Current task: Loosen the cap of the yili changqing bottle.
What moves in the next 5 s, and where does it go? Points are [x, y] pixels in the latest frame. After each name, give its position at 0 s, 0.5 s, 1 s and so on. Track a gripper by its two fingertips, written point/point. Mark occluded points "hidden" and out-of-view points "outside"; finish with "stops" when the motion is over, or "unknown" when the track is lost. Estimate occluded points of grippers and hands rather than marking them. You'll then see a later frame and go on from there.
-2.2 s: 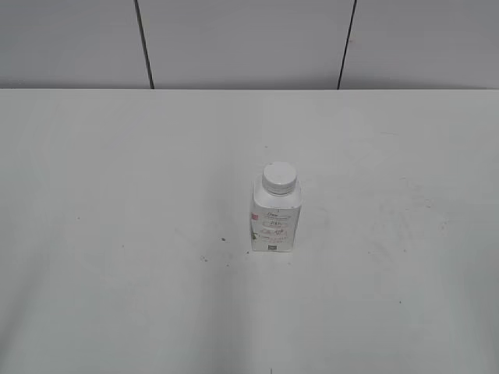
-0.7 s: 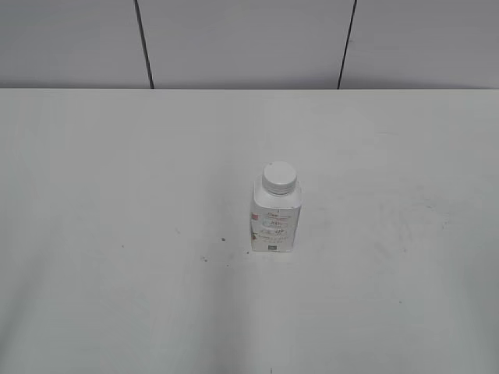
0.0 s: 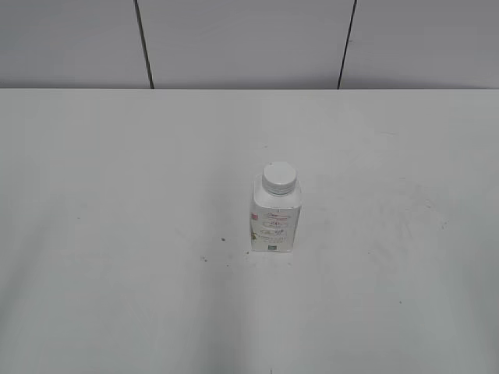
robot's left gripper: outside outside outside outside outside outside/[14, 111] [74, 137]/[99, 150] [163, 172]/[172, 190] [204, 187]/[208, 213] [246, 199]/[250, 227] [266, 200]/[268, 229]

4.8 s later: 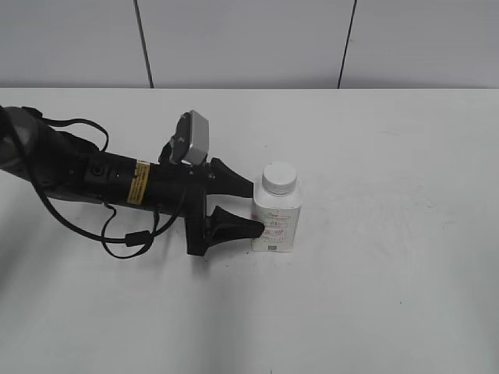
robot's left gripper: [261, 199]/[264, 228] [266, 200]/[269, 227] [272, 205]/[274, 225] stops
robot's right gripper: outside outside outside outside outside [459, 130]/[493, 130] [338, 137]/[368, 134] [272, 168]/[312, 169] [259, 170]/[297, 167] [258, 177]/[296, 172] [263, 182]/[293, 177]

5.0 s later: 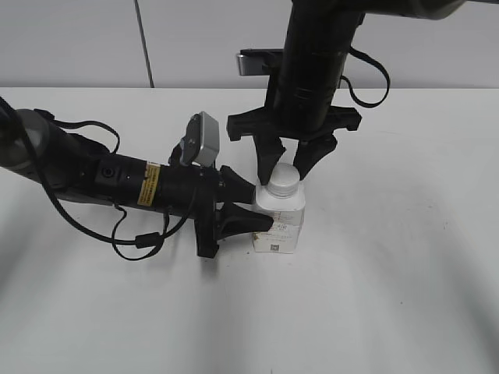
white bottle cap: [283, 178] [283, 178] [284, 172] [288, 149] [300, 128] [353, 143] [406, 176] [397, 193] [387, 204] stops
robot's left gripper: [272, 205]/[274, 224] [272, 205]/[274, 224] [273, 202]/[275, 220] [272, 204]/[274, 223] [272, 205]/[274, 223] [272, 204]/[275, 222] [272, 204]/[275, 222] [272, 204]/[275, 222] [272, 204]/[275, 222] [271, 198]/[274, 232] [231, 182]/[232, 214]
robot's right gripper: [263, 182]/[293, 177] [276, 190]/[283, 169] [284, 183]/[275, 160] [285, 160]/[280, 136] [283, 128]/[309, 115] [327, 134]/[354, 125] [397, 190]/[425, 186] [381, 197]/[406, 194] [369, 203]/[404, 201] [369, 207]/[406, 204] [364, 196]/[401, 195]

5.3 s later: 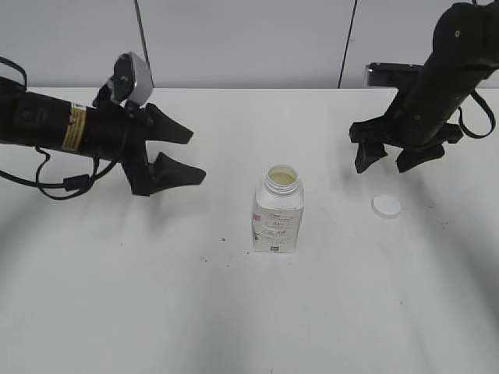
robot's left gripper: [199, 144]/[207, 173] [93, 93]/[121, 118] [12, 136]/[53, 151] outside/[35, 210] outside/[14, 167] outside outside outside outside outside outside
robot's right gripper: [360, 170]/[397, 169] [355, 119]/[391, 118] [383, 103]/[421, 95] [420, 112]/[458, 104] [486, 90]/outside outside outside outside outside stops

